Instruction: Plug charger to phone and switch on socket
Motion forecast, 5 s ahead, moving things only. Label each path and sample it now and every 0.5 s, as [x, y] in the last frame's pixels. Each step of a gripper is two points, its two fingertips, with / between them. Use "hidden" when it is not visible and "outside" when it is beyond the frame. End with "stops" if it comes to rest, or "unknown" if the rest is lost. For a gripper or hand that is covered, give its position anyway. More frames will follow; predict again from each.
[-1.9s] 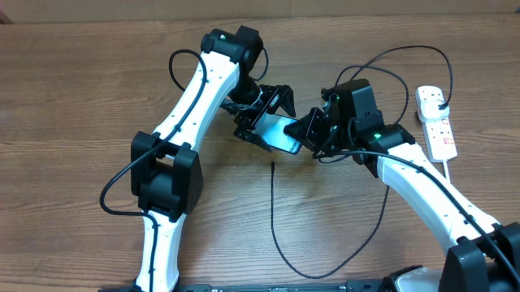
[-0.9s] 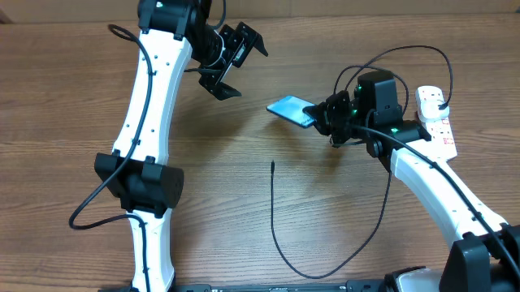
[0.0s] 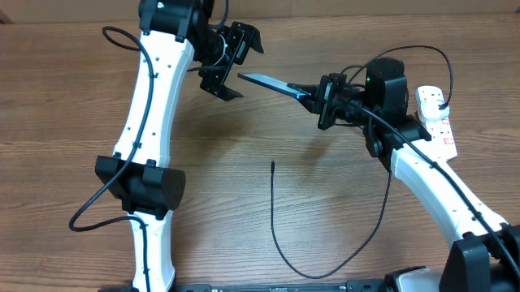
blue-screen smartphone: [274, 85] [273, 82] [274, 80] [275, 78] [276, 78] [277, 78] [277, 77] [274, 77] [265, 76] [256, 76] [248, 78]
robot's left gripper: [242, 94]/[262, 53] [245, 94]/[264, 56] [246, 94]/[263, 57] [254, 89]/[266, 61] [259, 78]/[264, 66] [260, 78]/[265, 67] [262, 74]/[263, 70] [261, 75]/[262, 73] [261, 75]/[262, 74] [257, 74]/[257, 73] [212, 65]/[212, 64]
robot's right gripper: [288, 89]/[288, 89] [286, 86]/[286, 86] [285, 82]/[285, 82] [285, 82]/[285, 82] [286, 82]/[286, 82] [287, 81]/[287, 82] [287, 79]/[286, 85] [287, 75]/[285, 88] [289, 67]/[284, 93] [292, 56]/[282, 101] [296, 53]/[285, 98]

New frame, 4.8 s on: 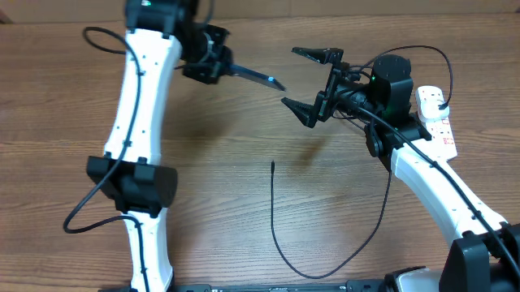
blue-screen smartphone: [250, 75] [245, 81] [240, 87] [242, 91] [248, 93] [244, 89] [229, 77] [227, 71] [228, 67] [228, 62] [228, 62]
robot's left gripper: [230, 70]/[230, 70] [204, 61]/[205, 60] [221, 64]/[221, 63] [259, 62]/[259, 62] [262, 62]/[263, 62] [263, 69]/[263, 68] [238, 53]/[238, 53] [237, 45]/[237, 45] [237, 43]/[237, 43] [236, 38]/[236, 38] [236, 38]/[236, 38]
robot's right gripper: [294, 53]/[284, 98] [296, 64]/[292, 105] [305, 111]/[326, 139] [312, 142]/[346, 157] [288, 159]/[325, 163] [261, 176]/[298, 172] [262, 180]/[298, 178] [265, 182]/[298, 181] [263, 174]/[293, 173] [269, 173]/[287, 173] [278, 173]/[278, 173]

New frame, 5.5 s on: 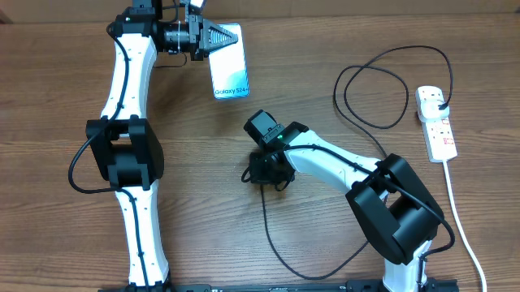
blue-screen smartphone: [228, 62] [214, 58] [198, 52] [190, 28] [212, 11] [225, 11] [227, 6] [228, 6] [231, 6] stops
black charger cable plug: hidden [232, 167] [229, 112] [224, 85] [237, 69] [238, 60] [239, 54] stops
robot's left gripper: [236, 38]/[237, 37] [217, 32]/[217, 32] [201, 27]/[200, 27] outside outside outside outside outside outside outside outside
robot's right gripper: [260, 180]/[260, 180] [233, 170]/[233, 170] [230, 114]/[230, 114] [227, 93]/[227, 93] [238, 79]/[238, 79] [238, 70]/[238, 70] [238, 64]/[238, 64] stops

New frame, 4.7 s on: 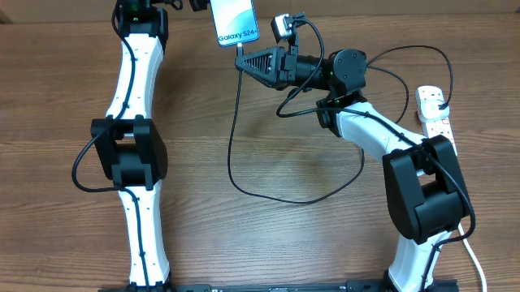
blue-screen smartphone: [233, 6] [232, 9] [232, 11] [235, 12] [230, 17] [217, 16] [209, 11] [211, 3] [236, 40] [256, 69] [277, 98]
black charger cable plug: [240, 51] [238, 54] [237, 56] [241, 58] [234, 63] [221, 62] [218, 53] [225, 38] [249, 72] [263, 103] [278, 134]
robot's left gripper: outside outside outside outside outside outside outside outside [238, 24]/[238, 23] [261, 61]/[262, 61] [287, 80]/[287, 80]
robot's right gripper: [238, 61]/[238, 61] [237, 63]/[237, 63] [236, 64]/[236, 64] [239, 62]/[239, 62] [252, 39]/[248, 54] [247, 66]/[255, 91] [278, 108]/[301, 130] [302, 78]/[332, 96] [313, 71]/[345, 89] [314, 76]/[346, 94] [315, 82]/[348, 100]

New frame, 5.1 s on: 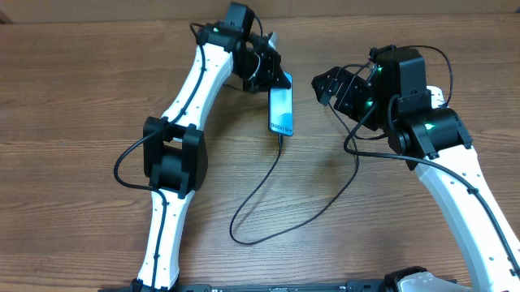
blue-screen smartphone: [281, 104] [278, 120] [276, 132] [277, 131] [276, 132] [276, 132] [276, 133] [276, 135] [278, 135] stops
black charger cable plug: [280, 140] [279, 153] [278, 162] [279, 162] [277, 163] [276, 164] stops
robot's left gripper: [288, 85]/[288, 85] [283, 111]/[283, 110] [282, 114]/[283, 113] [282, 113]/[283, 113] [281, 115]/[283, 114] [280, 116]/[283, 115] [278, 118]/[286, 114] [275, 119]/[288, 113] [268, 123]/[293, 110] [267, 123]/[294, 109] [233, 130]/[264, 116]
robot's right gripper: [316, 83]/[349, 101] [318, 84]/[351, 102] [317, 88]/[351, 107] [317, 89]/[351, 106] [317, 89]/[351, 107] [317, 90]/[351, 107] [317, 90]/[352, 108] [318, 91]/[352, 109] stops

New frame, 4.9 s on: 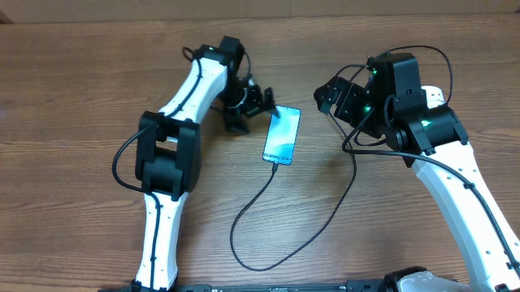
robot's left gripper: [246, 130]/[276, 116] [207, 102]/[246, 94] [212, 98]/[257, 92] stops
robot's right gripper: [318, 95]/[352, 112] [318, 95]/[352, 112] [318, 98]/[353, 115] [319, 95]/[352, 113] [432, 51]/[457, 80] [487, 63]/[501, 93] [454, 87]/[472, 108] [439, 93]/[458, 109] [428, 98]/[453, 116] [424, 100]/[447, 119] [420, 98]/[444, 115]

